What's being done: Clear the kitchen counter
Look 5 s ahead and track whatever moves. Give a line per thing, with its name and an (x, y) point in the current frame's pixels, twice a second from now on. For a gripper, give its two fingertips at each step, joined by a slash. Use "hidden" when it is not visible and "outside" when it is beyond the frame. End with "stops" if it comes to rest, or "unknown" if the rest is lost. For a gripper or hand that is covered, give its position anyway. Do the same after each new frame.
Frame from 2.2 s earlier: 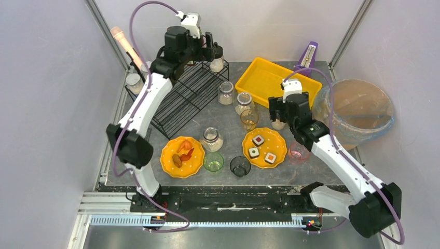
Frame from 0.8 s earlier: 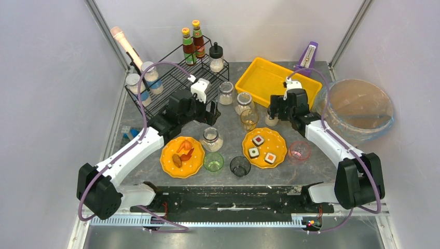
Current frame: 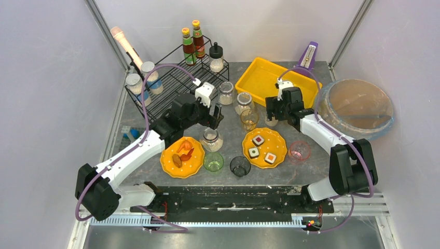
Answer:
black-capped shaker bottle: (272, 115) (272, 115) (271, 105) (255, 103) (251, 106) (246, 105) (225, 88) (201, 63) (206, 66) stops
robot's left gripper: (207, 107)/(223, 116) (211, 110)/(225, 119) (218, 109)/(232, 120) (234, 100)/(247, 114) (246, 100)/(256, 115) (246, 102)/(254, 115) (215, 84)/(227, 92) (196, 57)/(210, 59) (200, 63)/(212, 65) (202, 63)/(214, 66) (199, 64)/(215, 67)
robot's right gripper: (268, 114)/(286, 112) (269, 111)/(280, 109) (268, 101)/(279, 98) (253, 101)/(263, 93) (248, 107)/(256, 99) (247, 107)/(260, 95) (263, 100)/(283, 90) (269, 100)/(291, 91) stops

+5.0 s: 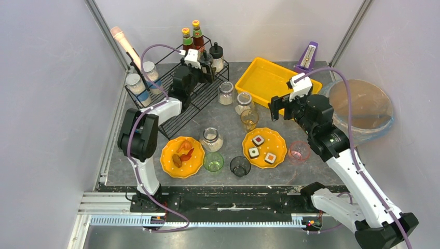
round glass jar with silver lid: (212, 140) (212, 140) (212, 140) (212, 140) (212, 140) (203, 118) (195, 95) (188, 76) (191, 76) stops
robot's left gripper: (200, 64)/(215, 67) (191, 66)/(209, 69) (203, 116)/(222, 119) (198, 131)/(217, 137) (202, 133)/(217, 141) (203, 131)/(215, 137) (187, 72)/(202, 79) (177, 72)/(190, 78) (183, 73)/(195, 80) (184, 71)/(200, 79) (194, 63)/(211, 74)
robot's right gripper: (269, 103)/(291, 94) (273, 101)/(296, 94) (274, 110)/(296, 105) (269, 124)/(289, 117) (267, 122)/(287, 116) (267, 121)/(287, 115) (268, 119)/(288, 113) (269, 120)/(290, 114) stops

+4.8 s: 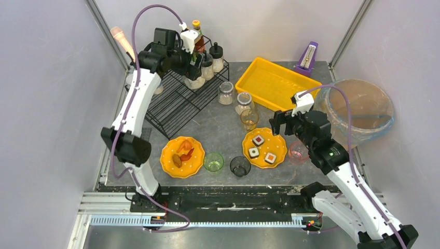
round glass jar with silver lid: (244, 104) (244, 104) (244, 104) (244, 104) (244, 104) (241, 104) (226, 91) (177, 91) (177, 89) stops
robot's left gripper: (185, 65)/(201, 74) (222, 79)/(237, 92) (236, 96)/(250, 107) (237, 92)/(251, 102) (240, 96)/(251, 104) (237, 95)/(248, 102) (218, 79)/(231, 87) (165, 81)/(180, 88) (170, 81)/(183, 86) (173, 78)/(187, 84) (171, 74)/(187, 82)
robot's right gripper: (270, 119)/(291, 113) (275, 123)/(296, 119) (285, 130)/(308, 128) (287, 133)/(309, 132) (287, 133)/(309, 133) (287, 133)/(309, 132) (287, 132)/(309, 132) (281, 131)/(302, 129) (277, 130)/(298, 127) stops

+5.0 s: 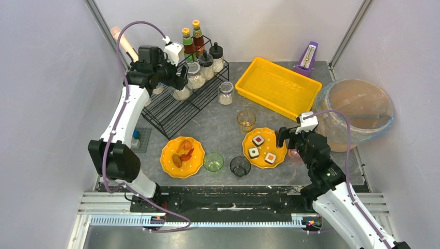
round glass jar with silver lid: (226, 93) (226, 93) (226, 93) (226, 93) (226, 93) (221, 95) (208, 101) (194, 108) (183, 109) (175, 104) (167, 100)
robot's left gripper: (171, 73)/(187, 81) (198, 68)/(214, 83) (221, 82)/(235, 94) (216, 87)/(233, 91) (217, 87)/(233, 88) (220, 86)/(233, 86) (211, 98)/(225, 97) (187, 105)/(203, 100) (160, 98)/(177, 90) (154, 93)/(168, 84) (156, 96)/(170, 87)
robot's right gripper: (275, 131)/(296, 127) (276, 130)/(296, 126) (278, 131)/(299, 128) (282, 132)/(303, 131) (284, 133)/(306, 131) (284, 133)/(306, 132) (285, 133)/(306, 131) (282, 132)/(304, 129) stops

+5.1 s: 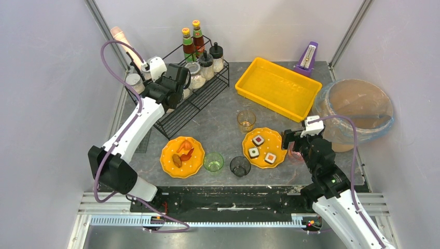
amber glass cup: (246, 120) (246, 120) (246, 120) (246, 120) (246, 120) (246, 120) (246, 120) (244, 119) (231, 108) (220, 100) (223, 99)
robot's left gripper: (157, 96)/(171, 88) (157, 96)/(172, 88) (156, 94)/(173, 85) (153, 93)/(173, 89) (168, 106)/(186, 106) (192, 112)/(209, 111) (227, 110)/(240, 112) (238, 118)/(238, 118) (222, 102)/(222, 102) (212, 102)/(212, 102) (218, 100)/(218, 100)
robot's right gripper: (281, 132)/(303, 129) (281, 132)/(303, 129) (281, 132)/(303, 129) (279, 129)/(300, 125) (267, 121)/(287, 118) (263, 125)/(283, 122) (265, 127)/(284, 125) (266, 129)/(285, 128) (253, 120)/(269, 118) (244, 108)/(249, 109) (236, 101)/(236, 105)

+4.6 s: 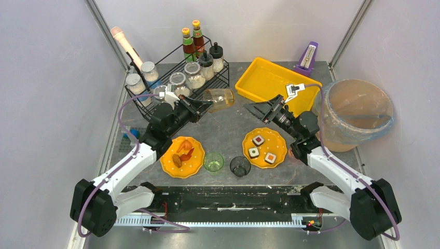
amber glass cup: (219, 100) (225, 99) (227, 101) (238, 82) (251, 66) (261, 69) stops
green glass cup: (213, 162) (213, 162) (213, 162) (213, 162) (213, 162) (213, 162) (213, 162) (213, 162) (213, 163) (213, 160) (213, 135)
robot's left gripper: (213, 102)/(213, 102) (220, 102)/(220, 102) (223, 105)/(223, 105) (209, 116)/(216, 107) (189, 122)/(206, 119) (188, 125)/(206, 125) (195, 133)/(212, 135) (197, 141)/(211, 146) (202, 154)/(212, 158) (205, 158)/(205, 158) (203, 131)/(203, 131)
robot's right gripper: (243, 105)/(246, 107) (236, 99)/(234, 103) (236, 97)/(233, 100) (236, 85)/(239, 88) (254, 60)/(267, 61) (258, 67)/(270, 67) (256, 62)/(273, 63) (262, 52)/(282, 53) (266, 79)/(285, 81) (262, 104)/(278, 105) (250, 107)/(262, 109)

